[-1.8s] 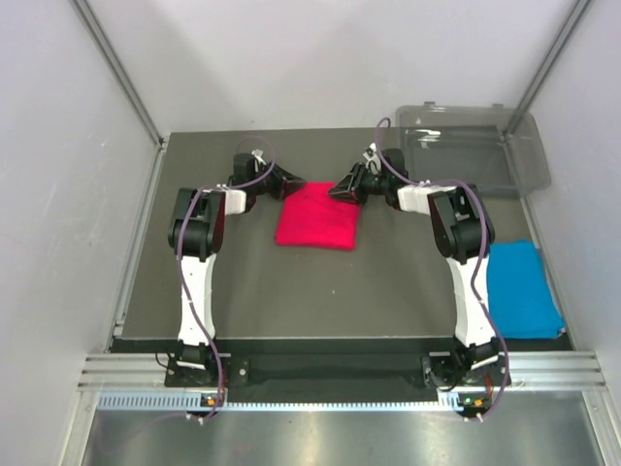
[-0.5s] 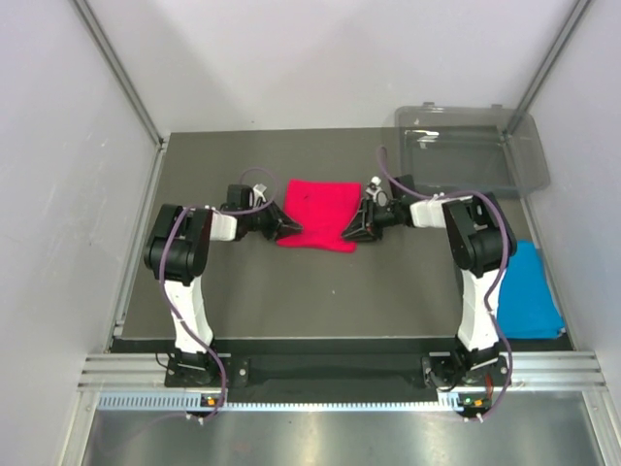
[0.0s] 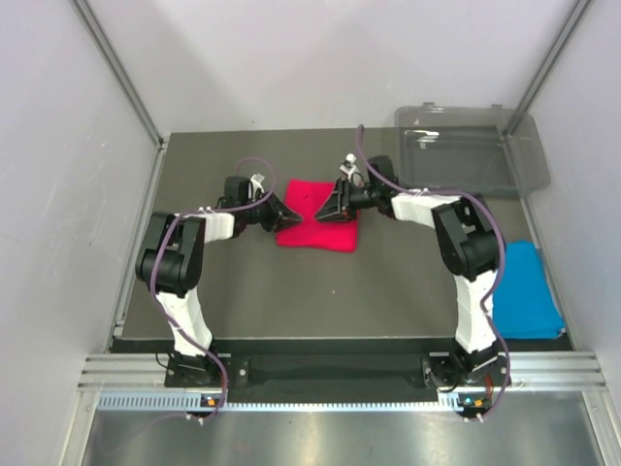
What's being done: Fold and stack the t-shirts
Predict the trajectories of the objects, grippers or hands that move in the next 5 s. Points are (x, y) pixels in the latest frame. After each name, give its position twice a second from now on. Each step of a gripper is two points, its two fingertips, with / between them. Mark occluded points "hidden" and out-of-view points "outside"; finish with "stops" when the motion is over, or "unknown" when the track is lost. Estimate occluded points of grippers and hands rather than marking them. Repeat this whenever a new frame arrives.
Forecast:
robot's left gripper: (300, 221)/(301, 218) (296, 219)/(298, 217) (326, 239)/(328, 237) (313, 228)/(315, 226) (302, 196)/(303, 193) (286, 192)/(289, 188) (265, 226)/(285, 213) (273, 268)/(285, 246) (322, 279)/(335, 264) (332, 266)/(338, 251) (336, 253)/(340, 238)
robot's right gripper: (315, 217)/(318, 220) (341, 218)/(345, 221) (331, 203)/(334, 207) (348, 173)/(352, 177) (345, 184)/(349, 189) (358, 180)/(364, 183) (372, 207)/(385, 206) (393, 224)/(423, 226) (388, 247)/(416, 249) (390, 253)/(417, 255) (388, 255)/(415, 257)

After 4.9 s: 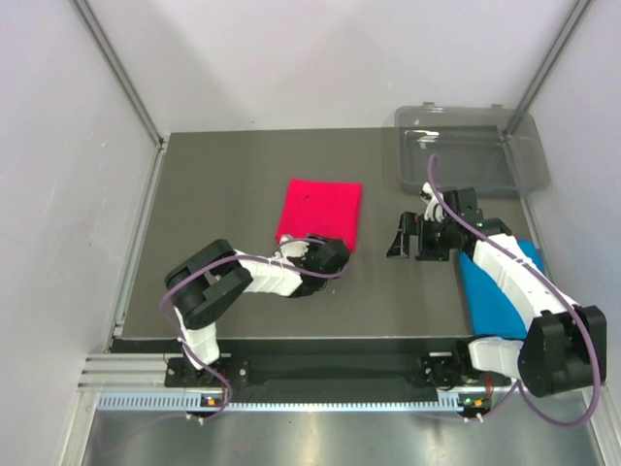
folded red t-shirt: (319, 215) (318, 214) (317, 214) (317, 215) (316, 216) (317, 221) (321, 232) (364, 242) (419, 252) (443, 244) (464, 236)
robot's left gripper: (336, 255)/(340, 240) (337, 246)/(337, 246) (328, 243)/(328, 243) (326, 238)/(326, 238) (323, 238)/(323, 238) (320, 242)/(320, 242) (318, 262)/(321, 251) (317, 298)/(329, 288) (326, 292)/(336, 291) (313, 293)/(322, 292) (313, 295)/(320, 293)
robot's right gripper: (389, 255)/(416, 257) (379, 242)/(404, 246) (355, 227)/(374, 237) (334, 219)/(350, 236) (336, 214)/(347, 231) (338, 208)/(347, 220) (347, 220)/(347, 221) (392, 217)/(392, 217) (453, 228)/(453, 228) (491, 218)/(491, 218) (493, 205)/(493, 205)

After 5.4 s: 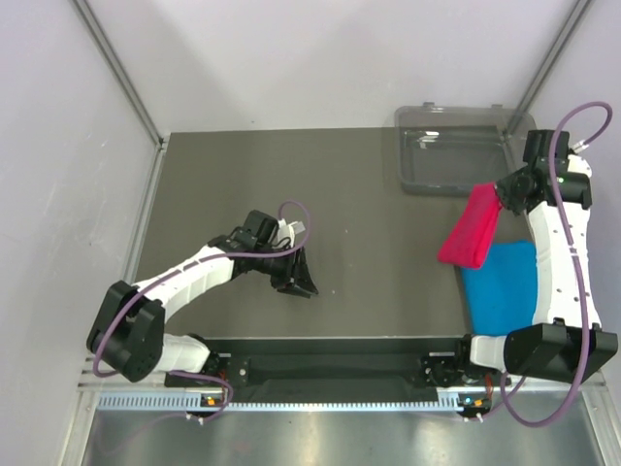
folded red t-shirt: (473, 229) (491, 225) (493, 234) (495, 243) (496, 247) (498, 252) (499, 259) (502, 271) (507, 277) stops
robot's left gripper: (311, 295)/(318, 293) (310, 295)/(317, 293) (310, 296)/(317, 294) (311, 296)/(317, 294) (311, 296)/(317, 294) (311, 296)/(318, 294) (312, 296)/(318, 294) (312, 297)/(318, 294) (309, 301)/(316, 298) (303, 303)/(310, 299) (295, 300)/(295, 295)
robot's right gripper: (502, 197)/(502, 197) (526, 194)/(526, 194) (533, 206)/(533, 206) (541, 221)/(541, 221) (546, 229)/(546, 229) (552, 235)/(552, 235) (553, 255)/(553, 255) (546, 283)/(546, 284) (547, 246)/(565, 274) (350, 259)/(379, 263) (364, 299)/(374, 304)

